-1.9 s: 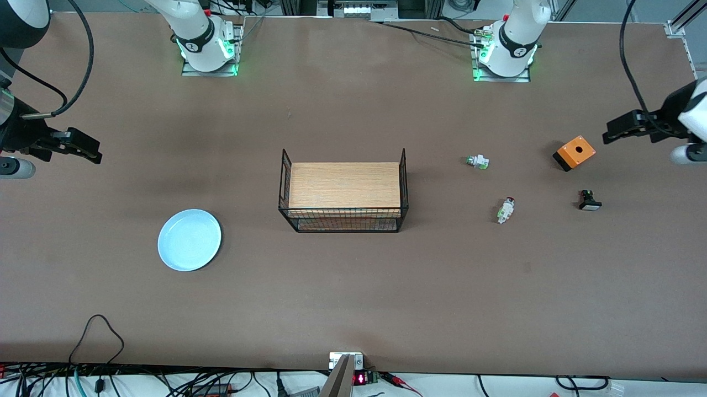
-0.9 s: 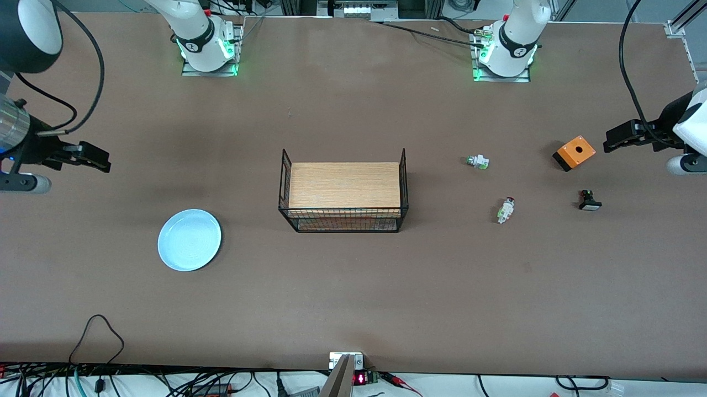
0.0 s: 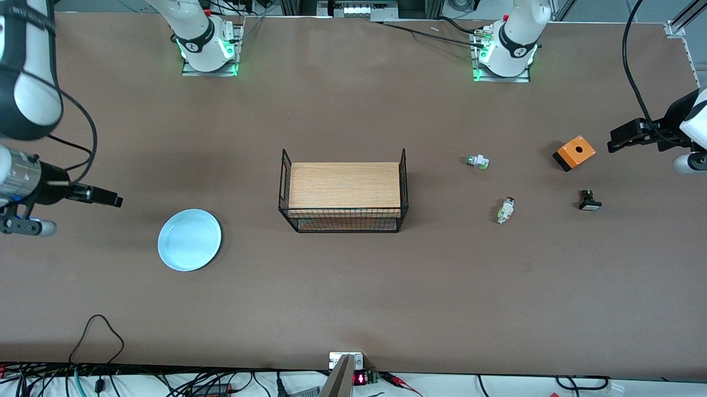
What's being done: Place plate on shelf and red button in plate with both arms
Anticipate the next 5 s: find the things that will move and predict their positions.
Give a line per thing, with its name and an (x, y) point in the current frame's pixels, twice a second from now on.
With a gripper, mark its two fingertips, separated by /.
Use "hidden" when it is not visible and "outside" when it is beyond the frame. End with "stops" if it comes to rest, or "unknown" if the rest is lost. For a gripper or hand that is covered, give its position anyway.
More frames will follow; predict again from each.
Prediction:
light blue plate: (189, 239) (189, 239) (189, 239) (189, 239) (189, 239) (188, 231) (187, 218) (184, 201) (184, 172) (220, 150) (268, 141)
robot's right gripper: (85, 197)/(120, 203) (121, 220)/(151, 226) (137, 238)/(166, 243) (145, 242)/(172, 247) (153, 242)/(166, 245) (163, 235)/(164, 236) (160, 222)/(160, 222) (154, 195)/(155, 195) (149, 161)/(149, 161) (186, 133)/(187, 133) (236, 120)/(237, 120)

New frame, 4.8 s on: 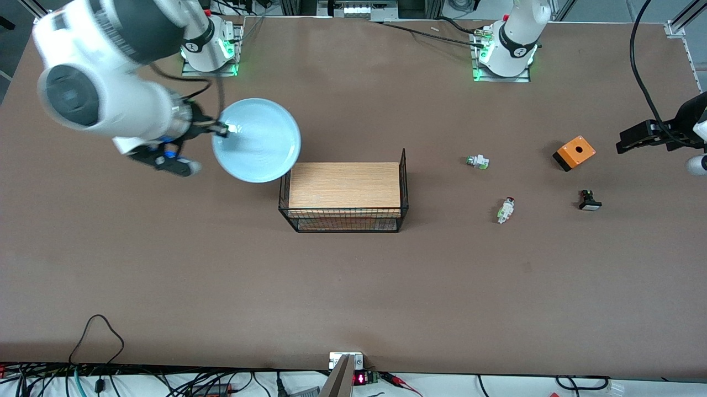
light blue plate: (256, 140) (290, 143) (321, 149) (339, 164) (346, 174) (348, 181) (349, 183) (348, 182) (347, 180) (345, 177) (344, 174)
robot's left gripper: (620, 149)/(666, 147) (619, 149)/(666, 147) (619, 149)/(665, 147) (614, 154)/(659, 152) (612, 154)/(657, 152) (613, 154)/(658, 152) (613, 154)/(659, 152) (608, 154)/(654, 153) (607, 154)/(653, 153) (606, 154)/(652, 153) (598, 160)/(643, 159)
robot's right gripper: (220, 126)/(221, 126) (250, 117)/(251, 118) (290, 131)/(291, 131) (308, 146)/(308, 146) (314, 158)/(315, 158) (318, 166)/(319, 167) (318, 169)/(319, 169) (317, 169)/(318, 169) (317, 166)/(318, 167) (313, 164)/(314, 165) (313, 160)/(315, 161)

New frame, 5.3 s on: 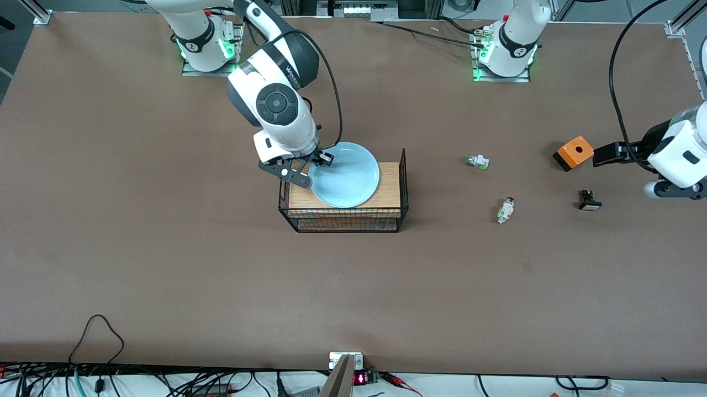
robot's left gripper: (595, 163)/(639, 162) (558, 179)/(597, 181) (519, 198)/(551, 209) (493, 201)/(520, 213) (489, 205)/(511, 216) (500, 210)/(510, 215) (506, 197)/(518, 202) (417, 163)/(430, 169) (354, 171)/(366, 175) (338, 185)/(350, 190) (340, 185)/(351, 189)
robot's right gripper: (308, 159)/(316, 163) (296, 161)/(324, 173) (300, 161)/(329, 177) (252, 165)/(286, 177) (128, 206)/(168, 204) (63, 205)/(108, 201) (59, 203)/(104, 199) (39, 190)/(86, 188) (53, 167)/(100, 167) (73, 157)/(120, 157) (72, 155)/(118, 154)

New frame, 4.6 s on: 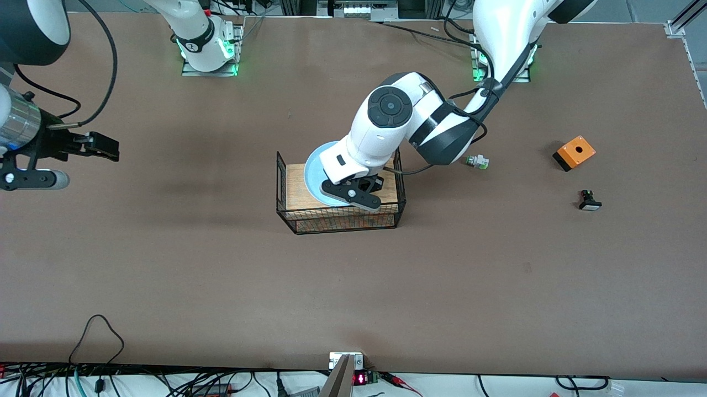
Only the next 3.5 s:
robot's left gripper: (340, 187)/(351, 191) (338, 183)/(349, 187) (336, 181)/(351, 187) (351, 160)/(386, 169) (417, 151)/(457, 150) (486, 172)/(531, 170) (540, 170)/(586, 172) (582, 151)/(627, 153)
robot's right gripper: (69, 156)/(116, 157) (75, 152)/(120, 152) (78, 136)/(121, 136) (63, 142)/(107, 143) (62, 144)/(106, 146) (64, 144)/(109, 145) (67, 141)/(111, 142) (95, 168)/(134, 170)

